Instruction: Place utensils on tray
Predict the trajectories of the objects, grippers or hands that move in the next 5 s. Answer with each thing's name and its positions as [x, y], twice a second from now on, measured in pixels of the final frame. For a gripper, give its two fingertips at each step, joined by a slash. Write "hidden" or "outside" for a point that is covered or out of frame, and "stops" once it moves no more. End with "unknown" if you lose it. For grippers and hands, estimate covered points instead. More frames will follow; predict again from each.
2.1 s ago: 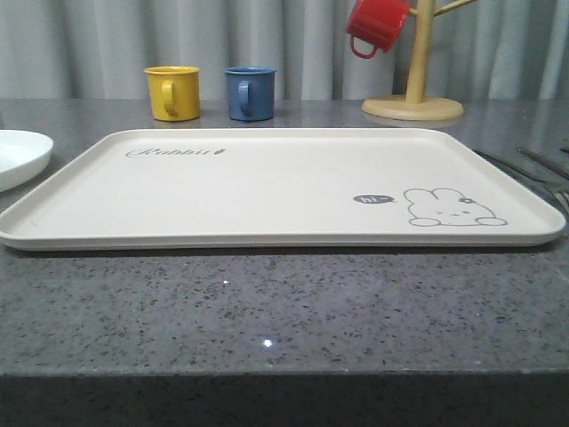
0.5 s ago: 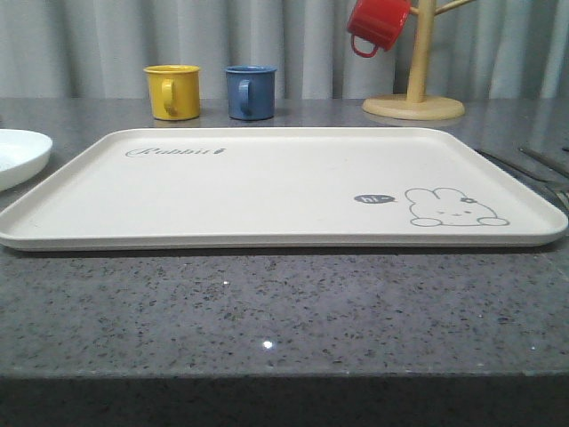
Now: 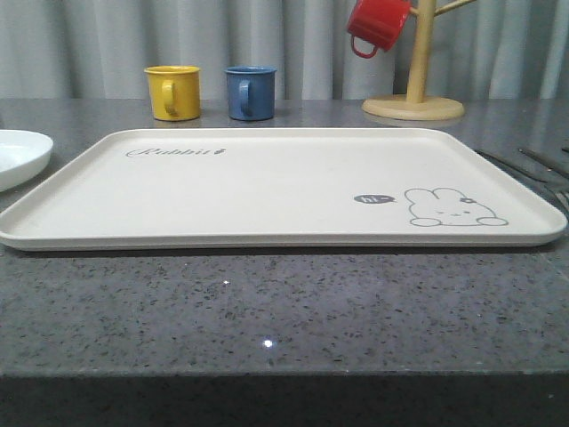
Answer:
white plate: [20, 158] [20, 158] [16, 155] [12, 151] [9, 147] [112, 76] [181, 165] [182, 176] stops
robot's left gripper: outside outside outside outside outside [142, 41]/[143, 42] [230, 168]/[232, 170] [227, 93]/[243, 106] [123, 66]/[123, 66] outside outside

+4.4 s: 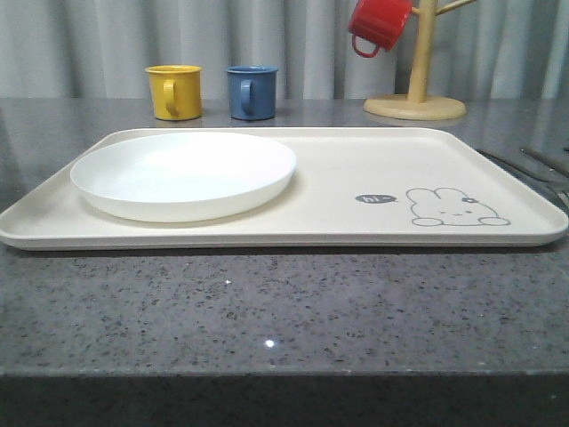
metal fork: [537, 179] [537, 179] [537, 179] [537, 179] [537, 179] [537, 179] [537, 179] [537, 178] [537, 150] [527, 60] [392, 133]
robot's right gripper: outside outside outside outside outside [542, 144]/outside [526, 169]/outside [537, 173]/[554, 174] [549, 154]/[558, 154] [536, 55]/[546, 54] [365, 117]/[373, 117]

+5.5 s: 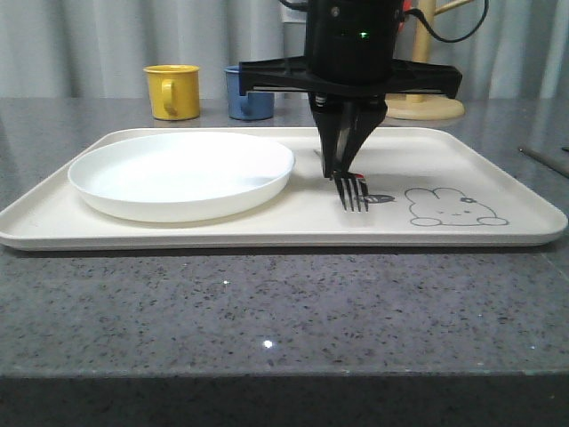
pair of metal chopsticks: [549, 164] [549, 164] [549, 164] [549, 164] [549, 164] [553, 152] [541, 83] [428, 150] [409, 184] [406, 189] [406, 189]
robot's right gripper: [339, 160]/[347, 160] [328, 159]/[348, 161] [368, 99]/[391, 100] [567, 86]/outside outside outside outside [424, 138]/[441, 139] [402, 170]/[428, 173] [469, 89]/[509, 91] outside

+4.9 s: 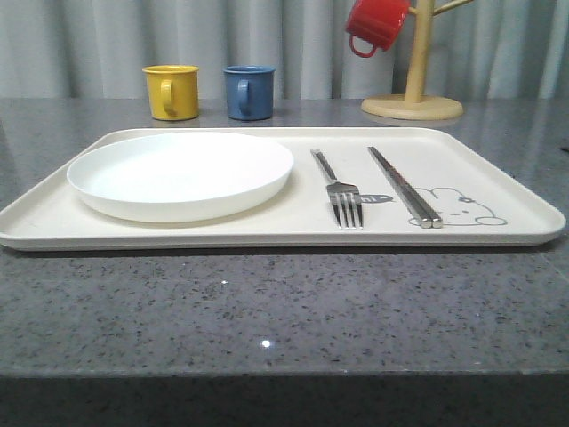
metal spoon: [565, 149] [565, 149] [565, 149] [566, 123] [560, 57] [514, 123] [476, 189] [472, 193] stops
robot's right gripper: outside outside outside outside outside [467, 114]/[475, 115] [451, 168]/[460, 170] [454, 115]/[484, 119] outside outside outside

